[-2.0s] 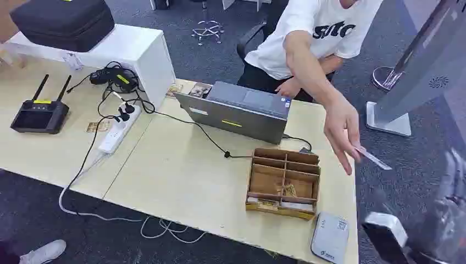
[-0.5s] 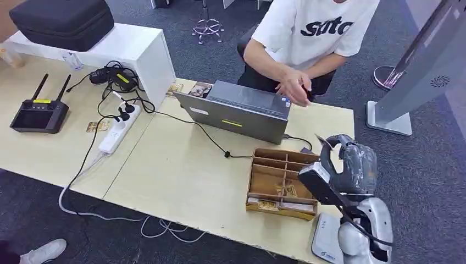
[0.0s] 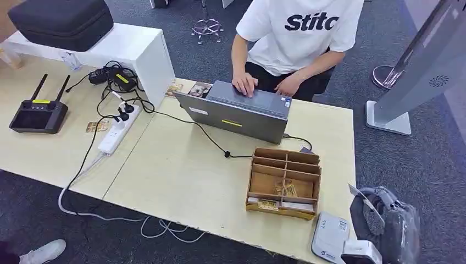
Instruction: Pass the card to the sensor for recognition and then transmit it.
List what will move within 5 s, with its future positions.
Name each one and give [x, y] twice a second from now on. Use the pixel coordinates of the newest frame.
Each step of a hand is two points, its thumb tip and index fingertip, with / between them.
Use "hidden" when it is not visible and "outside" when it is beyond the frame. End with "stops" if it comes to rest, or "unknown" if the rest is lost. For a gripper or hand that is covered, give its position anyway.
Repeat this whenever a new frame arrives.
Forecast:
white card: [361, 196] [341, 231] [331, 249] [329, 247] [334, 232] [343, 209] [322, 166] [294, 118] [295, 103] [265, 73] [198, 87]
robot hand: [366, 201]/[362, 191] [341, 233]/[344, 226] [334, 252]/[336, 244] [330, 248]/[332, 239] [333, 233]/[335, 224] [342, 210]/[344, 201] [322, 169]/[323, 159] [295, 122]/[295, 112] [296, 109]/[296, 100] [301, 95]/[324, 71] [307, 168]/[352, 115]
human hand on the left: [256, 84]/[250, 96] [258, 84]/[252, 96] [257, 85]/[251, 96] [254, 85]/[247, 96] [253, 84]/[247, 96] [253, 83]/[249, 96] [265, 91]/[263, 104] [280, 102]/[280, 115] [291, 97]/[291, 108] [258, 66]/[258, 74] [206, 81]/[199, 85]

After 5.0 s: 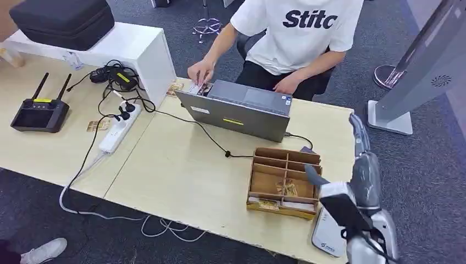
robot hand: [307, 168]/[352, 115] [288, 191]/[318, 142] [269, 215]/[284, 169] [255, 233]/[259, 189] [263, 228]/[271, 185] [271, 222]/[281, 179] [275, 216]/[287, 175] [275, 216]/[288, 175] [274, 216]/[287, 175] [272, 218]/[284, 176] [270, 219]/[279, 179]
human hand on the left: [206, 81]/[199, 85] [226, 82]/[220, 89] [246, 83]/[240, 92] [261, 84]/[256, 95] [262, 84]/[257, 95] [262, 84]/[257, 95] [261, 82]/[256, 92] [248, 79]/[243, 87] [200, 76]/[193, 81] [227, 94]/[224, 101] [300, 149]/[308, 162]

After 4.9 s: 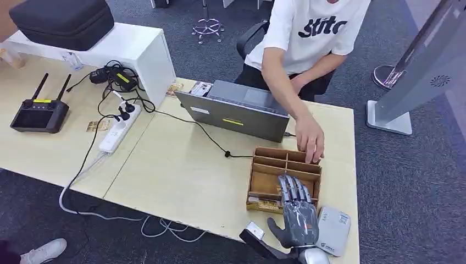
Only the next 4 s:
gold card: [268, 205] [271, 209] [273, 202] [287, 179] [301, 146] [276, 77] [240, 57] [202, 76] [179, 87]
robot hand: [270, 220]/[280, 177] [272, 215]/[276, 187] [275, 207]/[277, 195] [289, 183]/[293, 175] [301, 150]/[304, 141] [294, 121]/[310, 97] [322, 125]/[347, 93] [377, 149]/[405, 118] [410, 163]/[440, 133]
human hand on the left: [300, 149]/[308, 162] [299, 151]/[310, 160] [299, 152]/[310, 162] [296, 121]/[288, 136] [290, 123]/[289, 136] [266, 72]/[266, 82] [258, 57]/[256, 66] [265, 75]/[260, 85] [269, 86]/[262, 97]

